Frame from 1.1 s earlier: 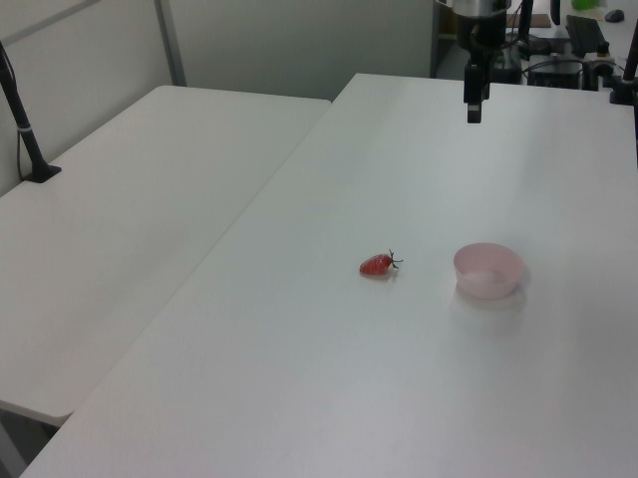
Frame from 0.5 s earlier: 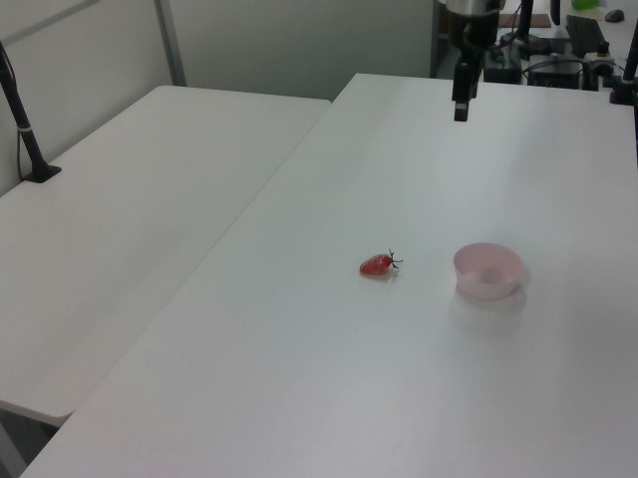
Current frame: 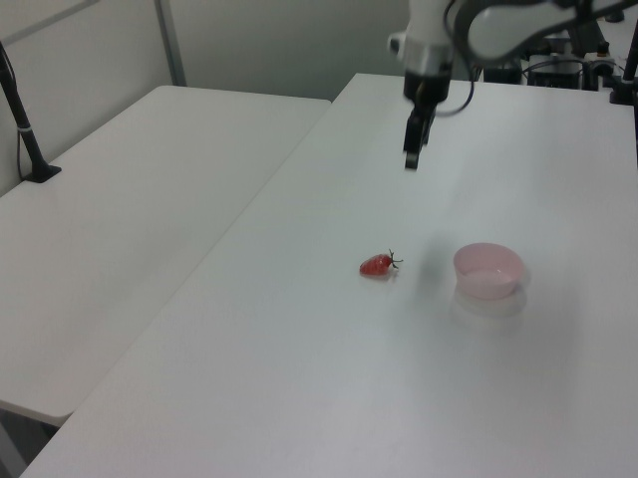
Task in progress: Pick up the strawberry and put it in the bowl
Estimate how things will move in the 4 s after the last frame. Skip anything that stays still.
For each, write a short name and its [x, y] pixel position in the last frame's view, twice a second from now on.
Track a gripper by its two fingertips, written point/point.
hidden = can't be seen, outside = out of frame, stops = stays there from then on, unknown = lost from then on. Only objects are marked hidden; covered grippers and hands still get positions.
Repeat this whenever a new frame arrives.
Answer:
red strawberry: [378, 265] [378, 265] [378, 265] [378, 261] [386, 225] [413, 197] [445, 187] [486, 209] [493, 248]
gripper: [423, 143]/[413, 166] [394, 219]/[384, 246] [377, 252]/[371, 276] [374, 256]/[370, 270] [382, 220]/[379, 233] [412, 196]/[411, 208] [435, 179]/[434, 191] [492, 206]/[497, 218] [481, 257]/[485, 281]

